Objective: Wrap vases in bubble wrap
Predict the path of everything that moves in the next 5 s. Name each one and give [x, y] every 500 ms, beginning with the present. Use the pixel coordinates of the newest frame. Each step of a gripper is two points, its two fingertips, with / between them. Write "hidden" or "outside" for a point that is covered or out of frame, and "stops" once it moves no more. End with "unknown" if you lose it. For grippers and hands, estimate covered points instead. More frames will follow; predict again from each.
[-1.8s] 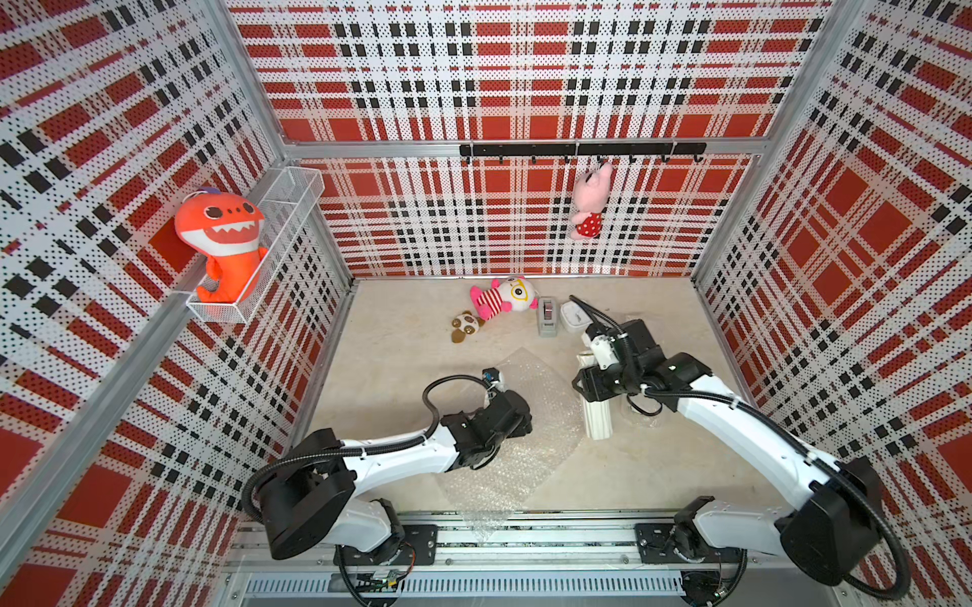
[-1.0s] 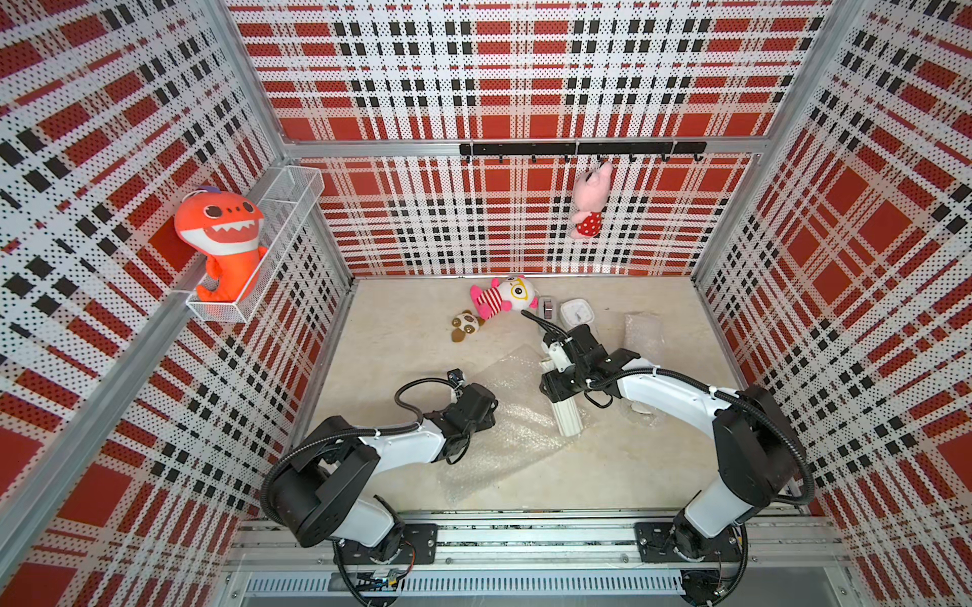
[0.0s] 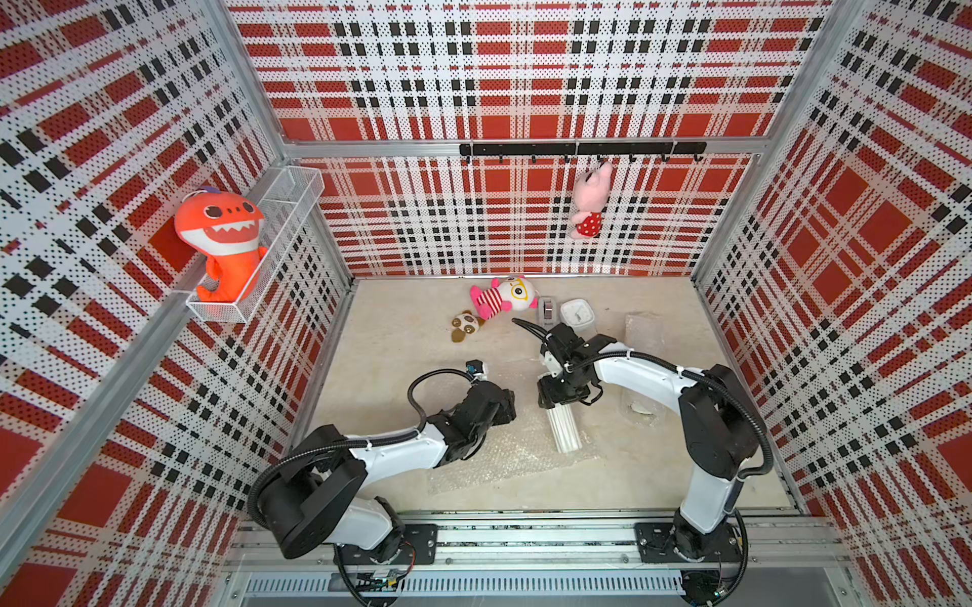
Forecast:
white ribbed vase: [560, 416] [557, 411] [556, 410] [557, 410] [557, 410] [557, 409] [555, 406] [553, 396] [552, 396] [543, 395] [535, 395]
robot's left gripper: [490, 399]/[513, 395] [491, 401]/[515, 396] [505, 398]/[532, 392] [546, 401]/[576, 398] [537, 405]/[566, 401] [542, 400]/[564, 397] [544, 397]/[565, 395] [540, 388]/[560, 383] [538, 388]/[563, 384] [528, 394]/[547, 390] [523, 400]/[532, 397]
robot's right gripper: [541, 404]/[562, 398] [538, 399]/[560, 395] [556, 391]/[581, 387] [571, 401]/[585, 401] [572, 401]/[580, 401] [573, 400]/[574, 400] [573, 400]/[574, 400] [574, 399]/[575, 399] [571, 395]/[572, 395] [559, 381]/[560, 381] [533, 386]/[534, 386]

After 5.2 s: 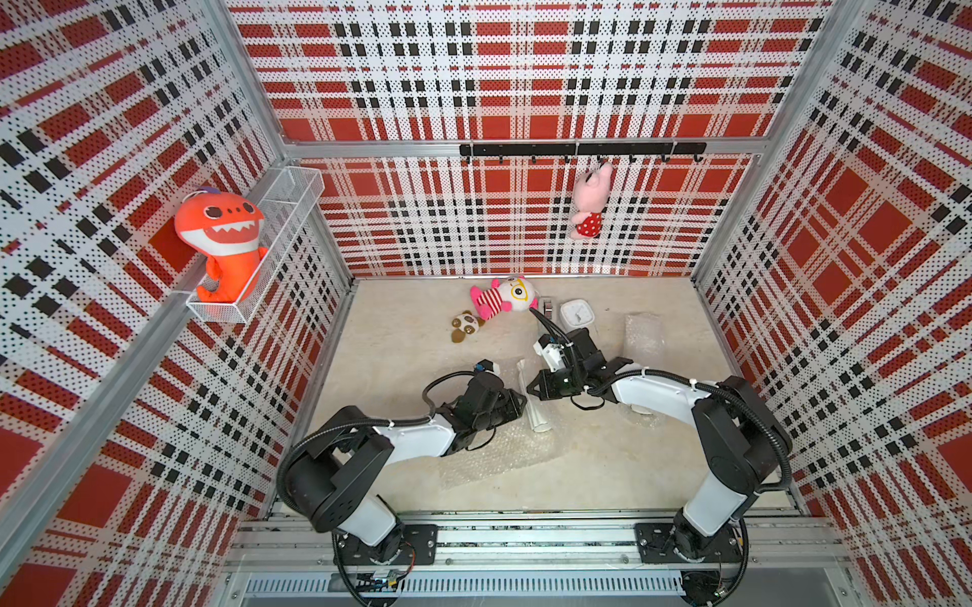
robot's left gripper: [517, 402]/[526, 398] [510, 375]/[527, 368] [518, 376]/[532, 371] [525, 375]/[526, 374] [517, 379]/[518, 378] [516, 380]/[517, 380] [515, 381]/[516, 381] [516, 382]/[517, 382] [516, 383]/[518, 382] [499, 393]/[512, 385] [519, 402]/[534, 394]
robot's right gripper: [528, 389]/[529, 389] [526, 390]/[527, 390] [524, 390]/[525, 390] [523, 390]/[526, 389] [529, 412]/[533, 411] [530, 446]/[534, 444] [528, 431]/[550, 424] [540, 439]/[560, 432] [549, 435]/[553, 433] stops

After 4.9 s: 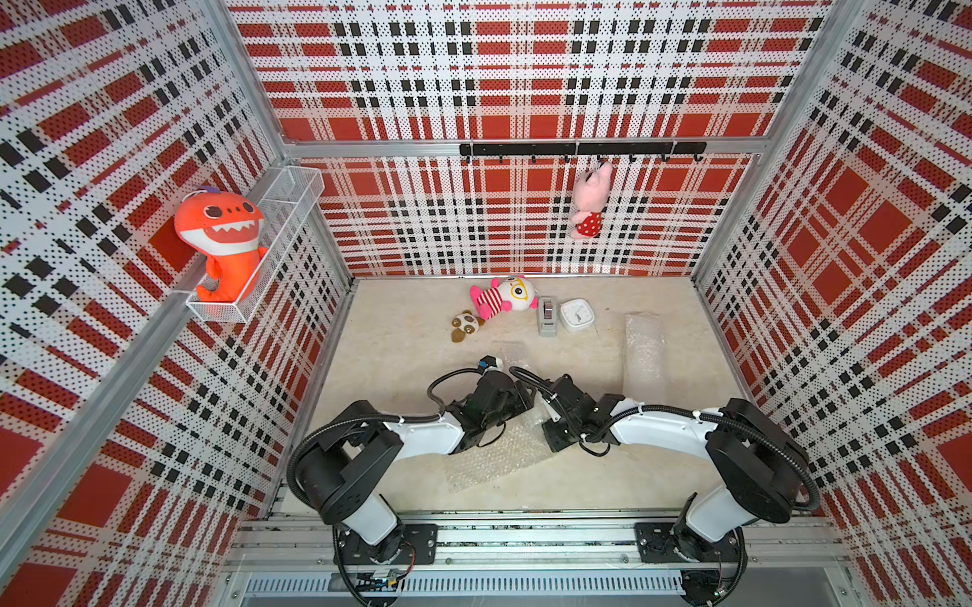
white ribbed vase: [530, 402] [536, 402] [536, 401] [533, 401] [526, 399] [524, 399] [520, 402] [515, 404] [511, 404] [507, 405] [503, 408]
robot's left gripper: [520, 397]/[535, 389] [524, 398]/[536, 392] [523, 400]/[533, 395] [523, 401]/[532, 396] [503, 405]/[518, 394] [511, 391]/[521, 383] [508, 398]/[522, 389] [503, 405]/[515, 397] [494, 411]/[505, 403] [488, 416]/[499, 408] [479, 414]/[490, 405]
robot's right gripper: [548, 436]/[551, 435] [544, 437]/[555, 431] [536, 418]/[565, 410] [528, 418]/[551, 412] [530, 415]/[549, 408] [529, 416]/[547, 408] [523, 418]/[541, 407] [515, 423]/[536, 410] [515, 419]/[536, 409] [510, 414]/[528, 409] [505, 417]/[523, 409]

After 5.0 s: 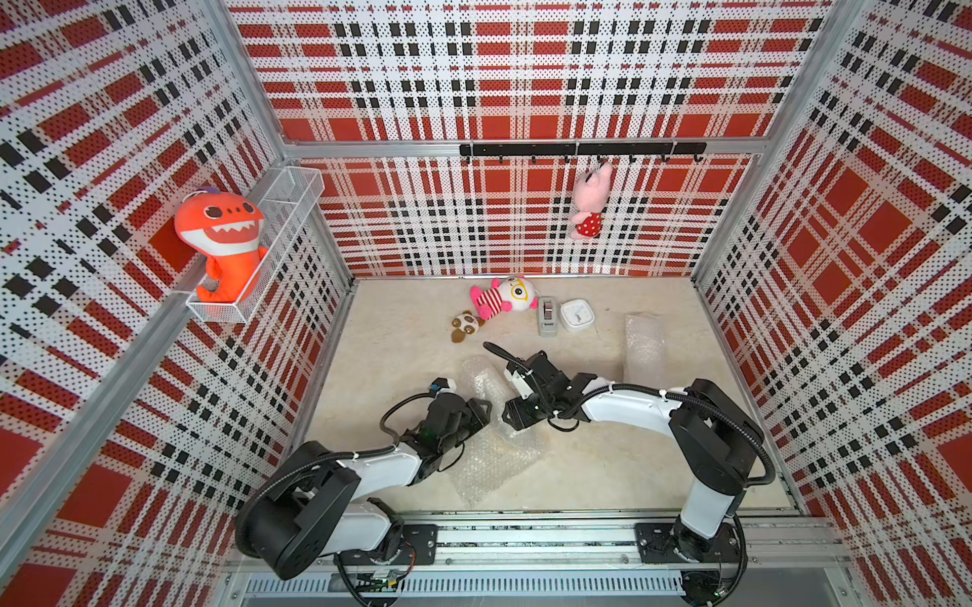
white ribbed vase: [503, 408] [504, 410] [503, 410] [496, 410] [488, 418] [485, 426] stops
robot's left gripper: [478, 413]/[490, 404] [485, 395]/[503, 382] [481, 400]/[494, 392] [472, 406]/[484, 398] [455, 416]/[468, 407] [440, 420]/[455, 408] [464, 409]/[479, 398] [457, 411]/[472, 401] [450, 415]/[465, 404] [433, 425]/[449, 412] [423, 442]/[439, 428]
robot's right gripper: [505, 417]/[523, 409] [505, 417]/[524, 407] [505, 417]/[530, 404] [503, 405]/[526, 398] [484, 422]/[504, 412] [478, 430]/[498, 415] [479, 430]/[500, 415] [479, 428]/[505, 411] [481, 420]/[502, 410] [472, 427]/[490, 416] [473, 427]/[489, 415]

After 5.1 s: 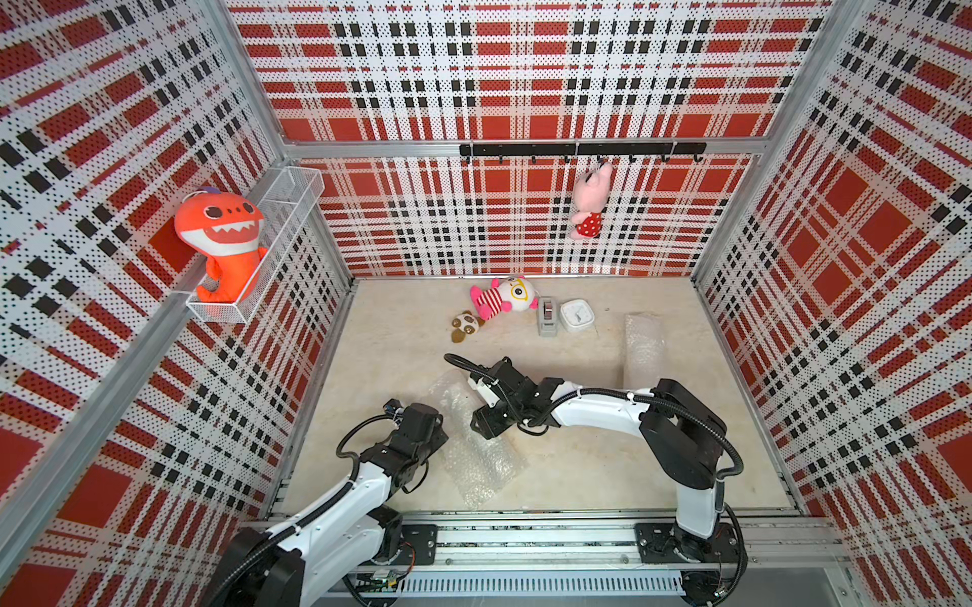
white ribbed vase: [480, 426] [480, 426] [481, 425] [484, 421] [487, 420] [489, 420] [491, 421] [494, 422] [498, 422] stops
clear bubble wrap sheet: [475, 436] [475, 436] [478, 428] [483, 420] [487, 419] [489, 419] [491, 419] [494, 420] [498, 422] stops
robot's left gripper: [426, 440]/[441, 427] [444, 431]/[445, 430] [463, 406]/[464, 405] [484, 393]/[485, 392] [490, 396]/[491, 396] [493, 397]/[495, 397] [497, 399]/[498, 398] [499, 400]/[501, 399] [500, 403]/[512, 398] [476, 393]/[491, 386] [483, 419]/[507, 409]
robot's right gripper: [473, 427]/[489, 415] [474, 425]/[490, 414] [480, 420]/[497, 410] [488, 416]/[504, 409] [491, 419]/[509, 414] [502, 408]/[520, 405] [492, 369]/[511, 370] [490, 371]/[503, 372] [504, 372]/[507, 372] [513, 373]/[515, 373] [512, 373]/[513, 373]

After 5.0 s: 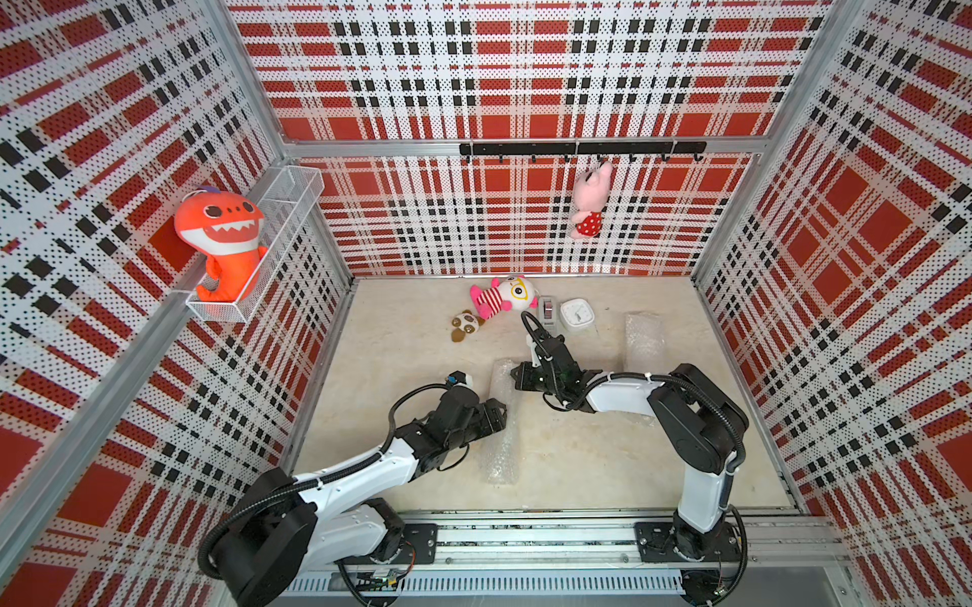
robot's left gripper: [483, 419]/[507, 409] [486, 423]/[513, 415] [484, 422]/[508, 416] [486, 421]/[509, 417] [481, 422]/[504, 417] [480, 422]/[503, 417] [480, 421]/[503, 417] [475, 436]/[508, 431] [479, 458]/[514, 451] [473, 447]/[510, 439] [478, 428]/[515, 421]
robot's right gripper: [512, 373]/[513, 373] [510, 373]/[513, 374] [503, 370]/[524, 370] [504, 376]/[525, 374] [524, 382]/[539, 379] [520, 373]/[534, 368] [510, 383]/[518, 379] [503, 382]/[509, 379] stops

